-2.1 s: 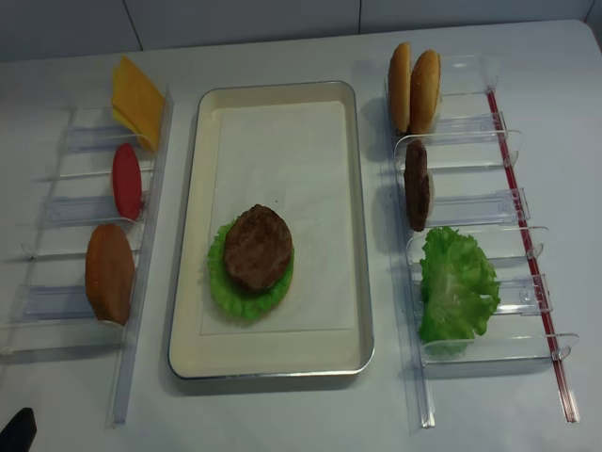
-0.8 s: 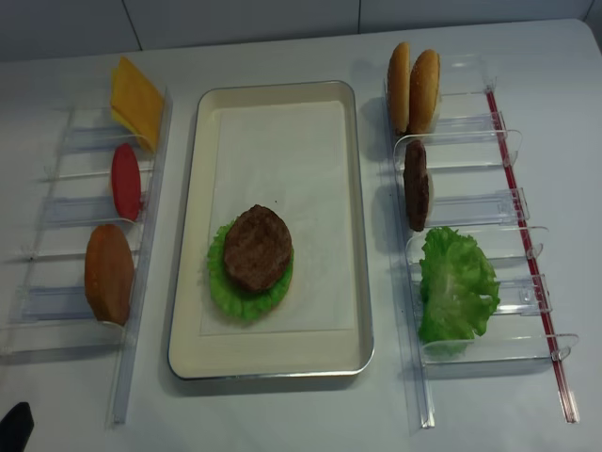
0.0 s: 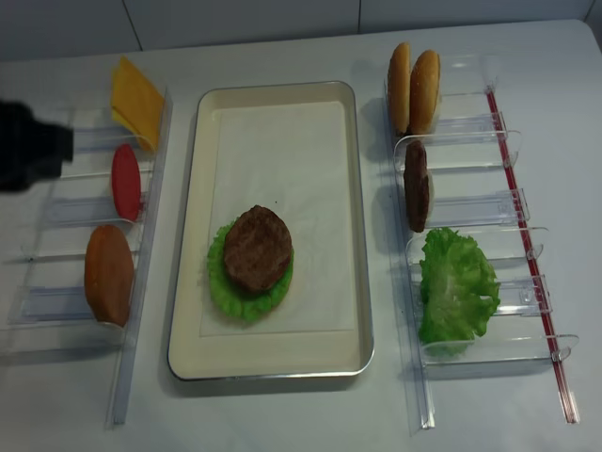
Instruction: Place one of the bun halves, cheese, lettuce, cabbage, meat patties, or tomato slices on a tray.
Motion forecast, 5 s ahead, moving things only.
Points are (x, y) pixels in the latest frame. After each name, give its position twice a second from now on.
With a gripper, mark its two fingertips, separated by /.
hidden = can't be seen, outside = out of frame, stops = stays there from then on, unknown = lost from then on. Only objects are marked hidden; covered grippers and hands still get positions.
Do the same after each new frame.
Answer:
black robot gripper: (71, 139)/(61, 169) (79, 67)/(52, 73) (111, 59)/(87, 64) (125, 70)/(103, 75) (131, 80)/(110, 85) (130, 80)/(109, 85) (131, 74)/(111, 79) (133, 69)/(112, 75) (134, 70)/(114, 76) (142, 76)/(118, 80) (136, 76)/(121, 77)

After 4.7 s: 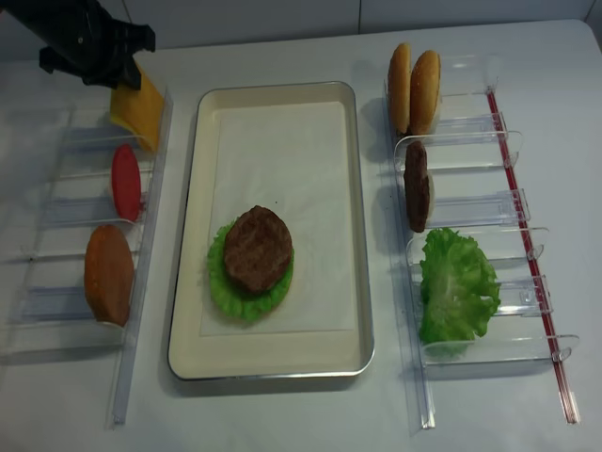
orange cheese slice: (137, 103) (134, 86) (131, 70) (136, 58) (181, 121) (235, 205) (257, 219) (261, 237) (257, 245) stops
black robot gripper: (139, 85)/(122, 87) (133, 69)/(121, 70) (128, 54)/(120, 54) (132, 40)/(125, 42) (174, 105)/(169, 110) (225, 192)/(222, 201) (248, 207)/(244, 215) (249, 227)/(244, 234) (244, 237)/(239, 244) stops

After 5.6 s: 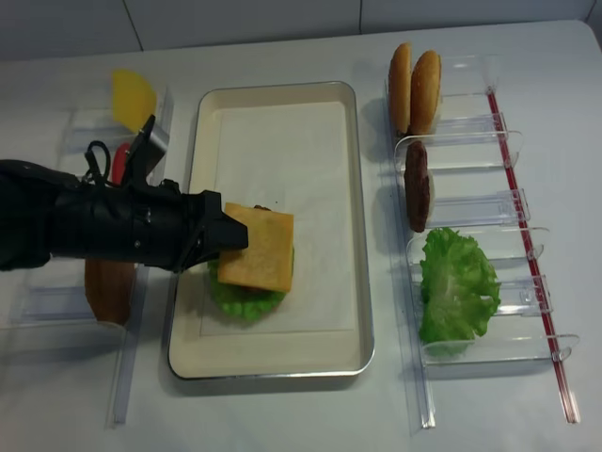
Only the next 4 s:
black robot gripper: (247, 236)/(242, 244) (237, 233)/(226, 244) (215, 226)/(199, 235) (148, 187)/(127, 191) (99, 222)/(79, 234) (58, 337)/(41, 357) (38, 413)/(27, 435) (31, 415)/(29, 435) (26, 416)/(30, 435)

